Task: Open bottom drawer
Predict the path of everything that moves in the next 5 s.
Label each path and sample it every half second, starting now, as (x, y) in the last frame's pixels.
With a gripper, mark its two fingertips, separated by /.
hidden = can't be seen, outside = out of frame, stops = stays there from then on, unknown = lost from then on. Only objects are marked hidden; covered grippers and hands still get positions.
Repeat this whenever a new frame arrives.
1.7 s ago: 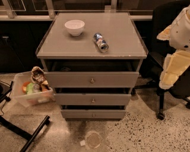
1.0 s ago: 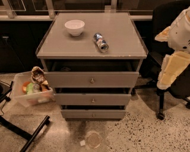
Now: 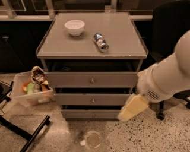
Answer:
robot gripper with yellow fingers: (137, 75)/(120, 119) (136, 83)/(119, 122) (134, 90)/(117, 125) (132, 97)/(115, 127) (130, 100)/(113, 126) (129, 104)/(110, 125) (129, 103)/(110, 123) (128, 103)/(110, 122) (124, 107)/(109, 125) (120, 111)/(107, 128) (112, 113)/(103, 131)

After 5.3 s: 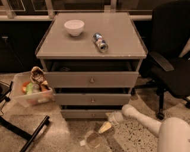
robot gripper with yellow fingers: (106, 114)/(99, 132) (107, 111)/(101, 131) (105, 111)/(99, 130) (104, 109)/(98, 128) (103, 106)/(97, 126) (104, 106)/(97, 123) (104, 107)/(97, 121) (103, 108)/(99, 117) (103, 111)/(101, 117) stops

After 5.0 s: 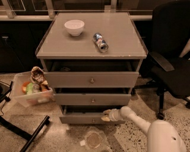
gray drawer with round knob: (93, 115) (93, 115) (93, 116) (93, 117) (93, 118) stops
robot gripper with yellow fingers: (104, 112)/(102, 118) (106, 111)/(101, 125) (108, 113)/(102, 127) (110, 115)/(104, 127) (111, 118)/(106, 127) (111, 120)/(107, 128) (108, 124)/(107, 127) (106, 124)/(105, 127) (105, 122)/(104, 124) (104, 118)/(103, 121) (104, 115)/(103, 118)

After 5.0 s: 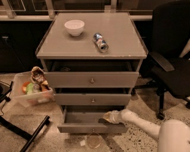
gray drawer with round knob: (93, 120) (93, 120) (93, 120) (93, 123) (93, 126) (93, 127) stops
robot gripper with yellow fingers: (104, 115)/(103, 118) (105, 118)/(104, 120) (106, 119)/(105, 121) (108, 120)/(106, 125) (111, 116)/(106, 133) (111, 120)/(106, 141) (111, 121)/(106, 144) (110, 119)/(105, 142) (110, 118)/(104, 140) (111, 119)/(105, 141) (111, 120)/(105, 139)

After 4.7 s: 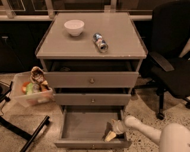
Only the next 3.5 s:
robot gripper with yellow fingers: (112, 120)/(105, 141) (111, 120)/(105, 138) (110, 123)/(105, 137) (108, 128)/(105, 136) (106, 132)/(106, 135) (107, 134)/(106, 138) (107, 136)/(107, 141) (107, 138)/(107, 143)

